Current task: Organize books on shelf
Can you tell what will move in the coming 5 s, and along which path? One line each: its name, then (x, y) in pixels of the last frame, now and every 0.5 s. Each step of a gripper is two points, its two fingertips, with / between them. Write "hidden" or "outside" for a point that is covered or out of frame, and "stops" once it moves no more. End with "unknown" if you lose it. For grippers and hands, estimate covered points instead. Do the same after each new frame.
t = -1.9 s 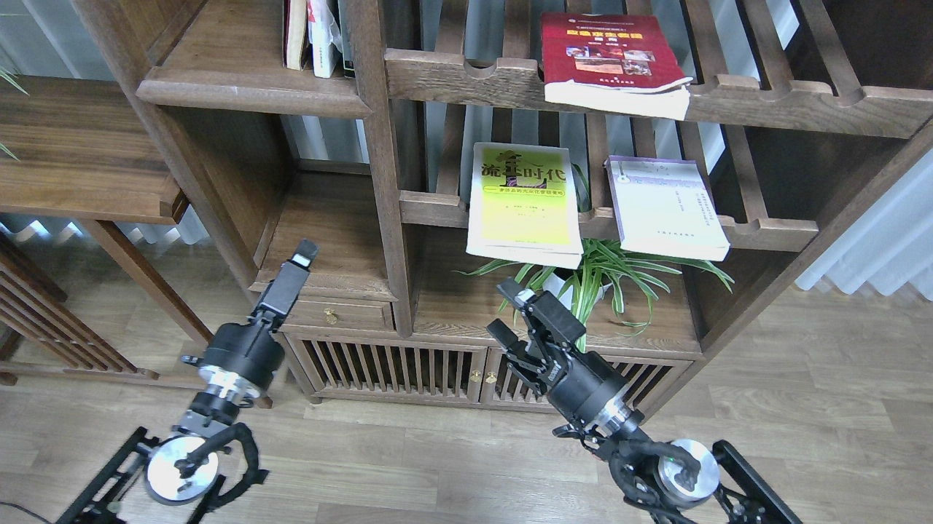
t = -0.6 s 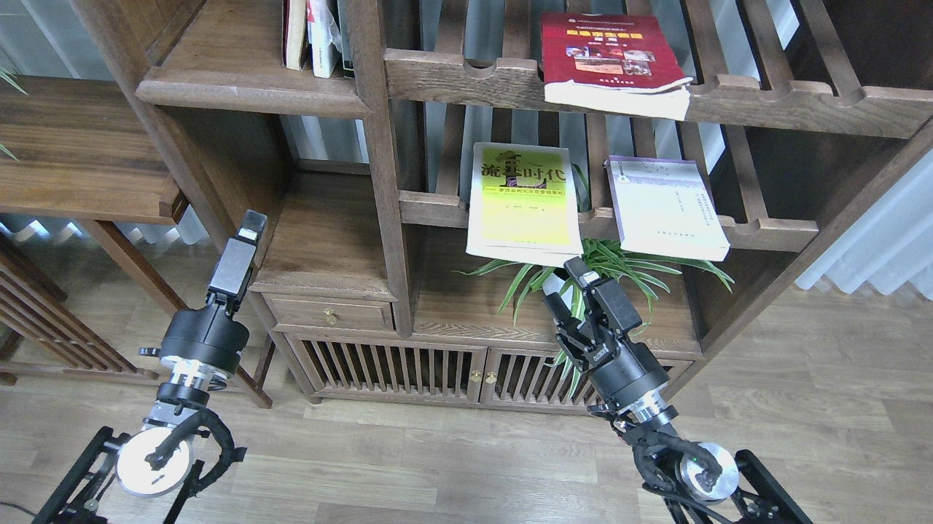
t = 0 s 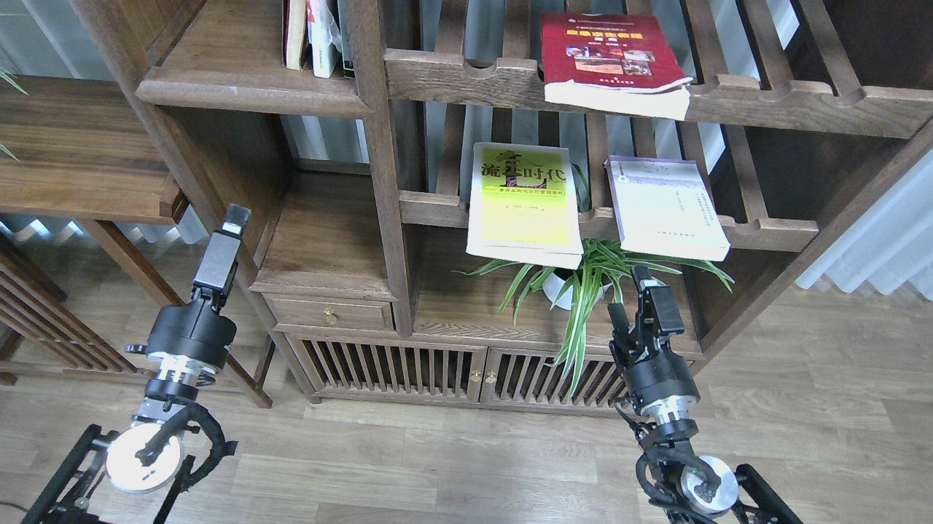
white and lavender book: (666, 208) (666, 208) (666, 208) (666, 208) (667, 207) (672, 202) (728, 220) (796, 326) (749, 379) (620, 388) (511, 380)
robot's left gripper: (208, 208)/(282, 236) (195, 204)/(272, 231) (70, 186)/(162, 208) (14, 180)/(115, 198) (0, 177)/(103, 195) outside/(66, 185) outside/(65, 188) outside/(78, 196) (49, 226)/(137, 245) (113, 278)/(186, 304) (194, 332)/(244, 374)
robot's right gripper: (655, 286)/(596, 289) (667, 275)/(609, 276) (680, 244)/(621, 242) (686, 238)/(637, 235) (683, 227)/(658, 225) (677, 224)/(666, 223) (755, 245)/(752, 244) (825, 377)/(822, 375) (717, 420)/(714, 419) (623, 413)/(621, 412) (538, 401)/(536, 401)

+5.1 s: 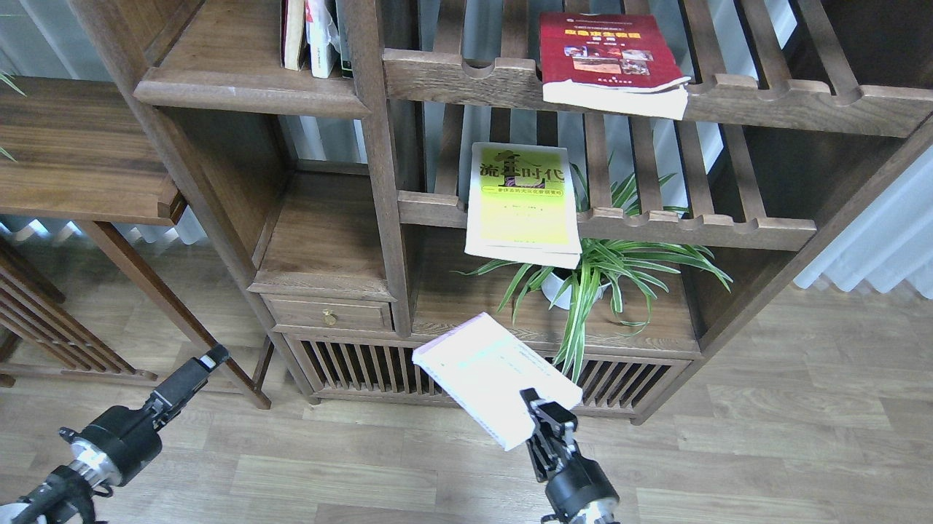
white and lavender book: (496, 378) (440, 410) (442, 381) (444, 344) (448, 323) (407, 360) (376, 395) (370, 403) (363, 411) (334, 415) (84, 287)
robot's left gripper: (200, 343)/(245, 389) (191, 344)/(234, 393) (180, 331)/(225, 379) (169, 313)/(223, 356) (154, 336)/(218, 360) (270, 372)/(322, 408) (332, 385)/(375, 422) (383, 397)/(400, 413) (377, 413)/(379, 414) (297, 382)/(299, 384) (69, 272)/(71, 274)
robot's right gripper: (521, 395)/(519, 395) (480, 412)/(479, 413) (495, 392)/(495, 392) (482, 345)/(482, 345) (484, 336)/(483, 336) (446, 371)/(446, 371) (422, 399)/(422, 399) (415, 417)/(415, 417) (439, 403)/(399, 444) (480, 385)/(431, 426) (488, 397)/(442, 438)

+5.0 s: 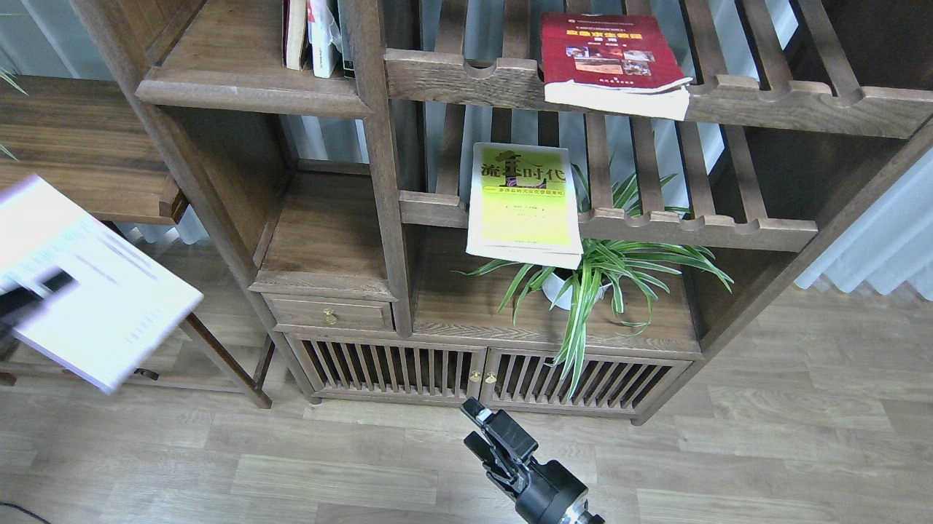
white and lavender book: (77, 284) (12, 110) (6, 27) (15, 11) hidden hidden hidden hidden (233, 6) (241, 13) (241, 16)
robot's left gripper: (62, 266)/(64, 268) outside outside outside outside outside outside outside outside outside outside
robot's right gripper: (488, 397)/(442, 438) (487, 397)/(441, 439) (497, 391)/(449, 428) (497, 395)/(450, 432) (504, 404)/(457, 439) (504, 406)/(456, 441) (504, 405)/(456, 440) (511, 400)/(462, 433) (514, 398)/(465, 429) stops

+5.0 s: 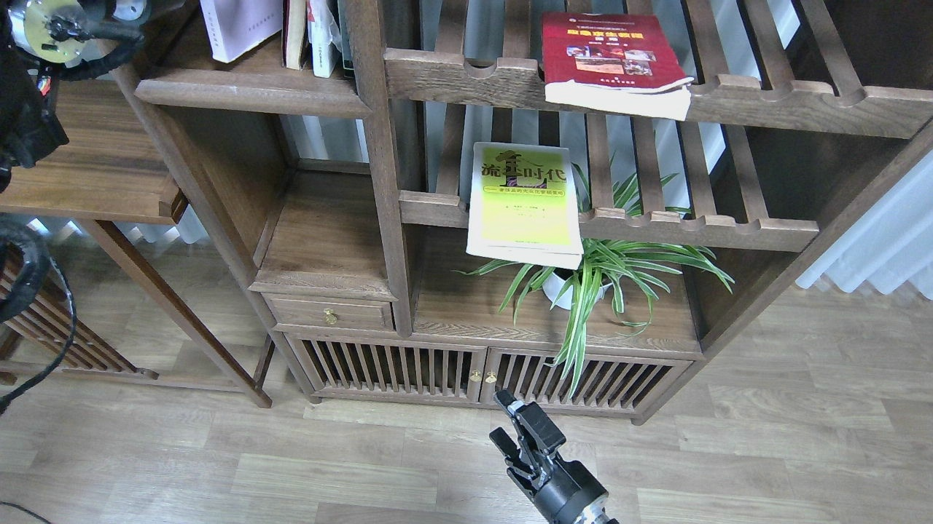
white and lavender book: (241, 16) (251, 22) (258, 24) stops
red book: (614, 63) (614, 63) (614, 63) (614, 63) (614, 63) (614, 63) (614, 63) (614, 63) (614, 63) (613, 63) (664, 73)
robot's left gripper: outside outside outside outside outside (138, 43)/(191, 127) (108, 110)/(160, 182) (113, 113)/(164, 183) (108, 109)/(161, 180) (102, 108)/(157, 178) (88, 95)/(146, 167)
robot's right gripper: (519, 397)/(470, 427) (519, 401)/(470, 431) (518, 404)/(469, 434) (532, 388)/(481, 413) (545, 326)/(490, 350) (590, 243)/(529, 267) (602, 142)/(535, 168) (596, 102)/(528, 125) (641, 91)/(572, 99) (647, 71)/(611, 73) (667, 49)/(663, 49)

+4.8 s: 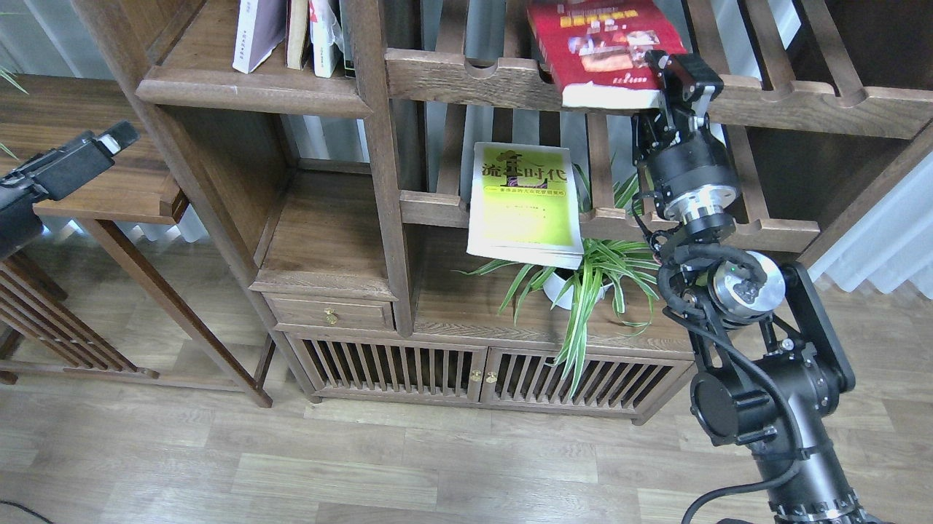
red book: (609, 49) (760, 114) (801, 226) (693, 346) (552, 405) (506, 427) (482, 447) (470, 461) (435, 448) (285, 420) (158, 242)
robot's left gripper: (92, 98)/(150, 169) (83, 109)/(142, 178) (162, 192)/(211, 250) (292, 340)/(338, 383) (401, 381)/(446, 429) (436, 416)/(480, 465) (449, 435)/(482, 471) (455, 451)/(456, 452) (433, 435)/(433, 435) (254, 440)/(255, 441) (142, 231)/(142, 232)
robot's right gripper: (648, 59)/(644, 59) (827, 128)/(824, 127) (856, 298)/(853, 296) (704, 392)/(701, 392) (590, 395)/(587, 395) (534, 428)/(532, 430) (525, 432)/(522, 433) (510, 448)/(507, 449) (543, 434)/(494, 465) (570, 415)/(521, 445) (566, 414)/(517, 443)

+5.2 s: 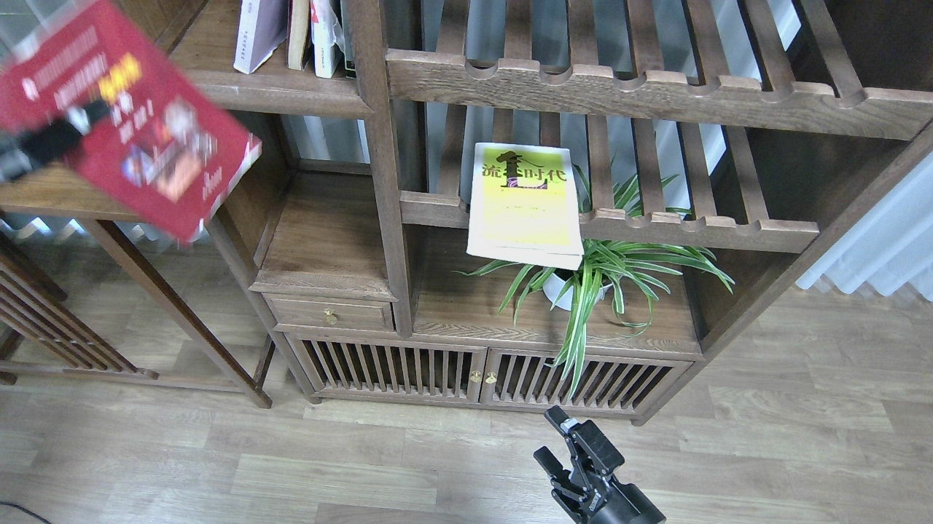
white and lavender book: (261, 25) (261, 25) (261, 25) (261, 25) (261, 25) (261, 25) (261, 25) (266, 26) (274, 29) stops
red book: (125, 119) (143, 6) hidden hidden (200, 4) (205, 13) (208, 3) (232, 10) (240, 22) (243, 23) (249, 23)
robot's left gripper: (103, 63)/(104, 65) outside outside outside outside outside outside outside outside outside outside

